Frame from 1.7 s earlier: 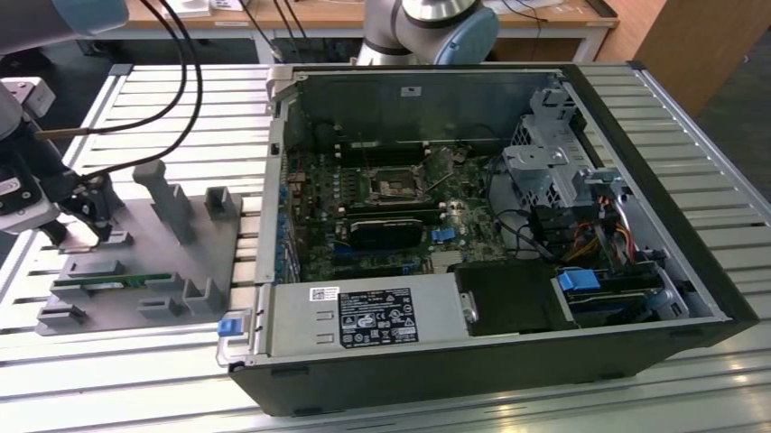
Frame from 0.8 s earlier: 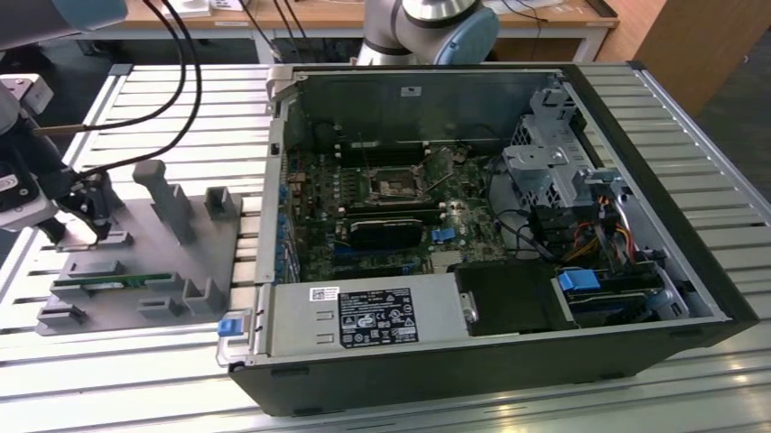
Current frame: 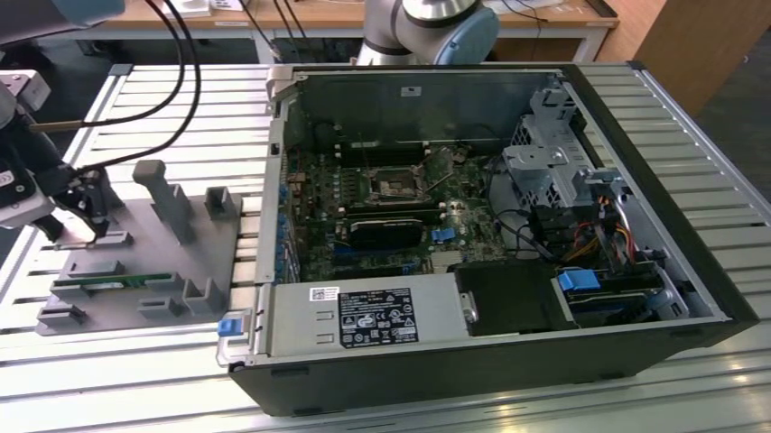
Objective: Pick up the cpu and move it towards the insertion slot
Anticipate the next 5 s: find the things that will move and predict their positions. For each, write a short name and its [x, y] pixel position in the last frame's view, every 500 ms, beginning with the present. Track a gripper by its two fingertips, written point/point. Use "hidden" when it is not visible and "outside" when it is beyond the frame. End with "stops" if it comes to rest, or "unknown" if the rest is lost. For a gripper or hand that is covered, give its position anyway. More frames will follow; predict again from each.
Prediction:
silver CPU chip: [75, 230] [73, 228] [72, 227] [70, 225] [68, 223] [67, 222] [66, 221] [65, 219] [64, 218] stops
gripper: [99, 231]/[60, 234] [98, 229]/[59, 232] [97, 228]/[57, 230] [95, 226]/[56, 229] [94, 224]/[54, 227] [93, 222]/[52, 225] [91, 221]/[51, 224] [90, 220]/[50, 222] [89, 218]/[48, 221] stops

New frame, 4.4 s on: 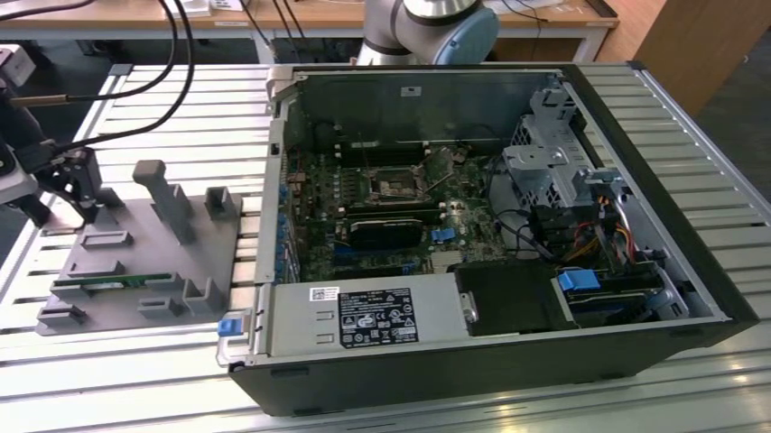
silver CPU chip: [63, 216] [61, 214] [59, 212] [58, 210] [56, 209] [55, 207] [53, 206] [52, 204] [51, 202] stops
gripper: [88, 217]/[47, 219] [87, 215]/[46, 218] [85, 213]/[44, 216] [84, 211]/[42, 214] [83, 210]/[41, 212] [81, 208]/[39, 210] [80, 206]/[37, 209] [78, 204]/[36, 207] [77, 202]/[34, 205] stops

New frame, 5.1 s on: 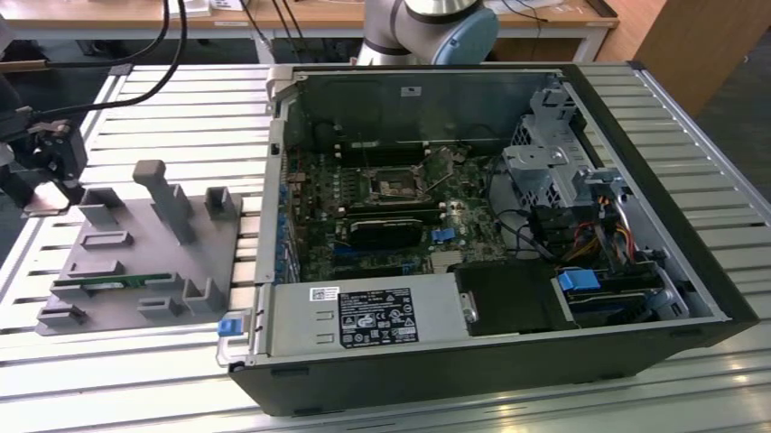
silver CPU chip: [47, 198] [45, 196] [43, 194] [41, 191] [38, 190] [36, 187] [34, 184] [31, 181] [29, 178] [26, 176] [23, 173]
gripper: [73, 198]/[30, 200] [72, 196]/[28, 198] [70, 194]/[27, 196] [68, 192]/[24, 194] [67, 189]/[22, 192] [65, 187]/[20, 189] [62, 184]/[18, 187] [60, 181]/[15, 184] [58, 178]/[12, 181] [55, 175]/[9, 178] [52, 171]/[5, 174]

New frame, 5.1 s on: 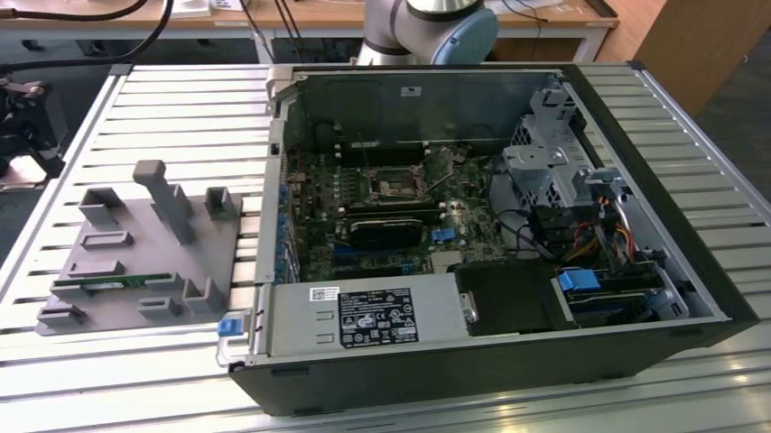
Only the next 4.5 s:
silver CPU chip: [22, 172] [18, 167] [15, 164] [11, 160] [7, 156] [5, 150] [3, 144] [3, 139] [1, 133] [0, 127]
gripper: [52, 171]/[5, 173] [49, 167]/[1, 170] [46, 164]/outside [42, 160]/outside [39, 155]/outside [35, 150]/outside [30, 145]/outside [25, 138]/outside [19, 130]/outside [14, 123]/outside

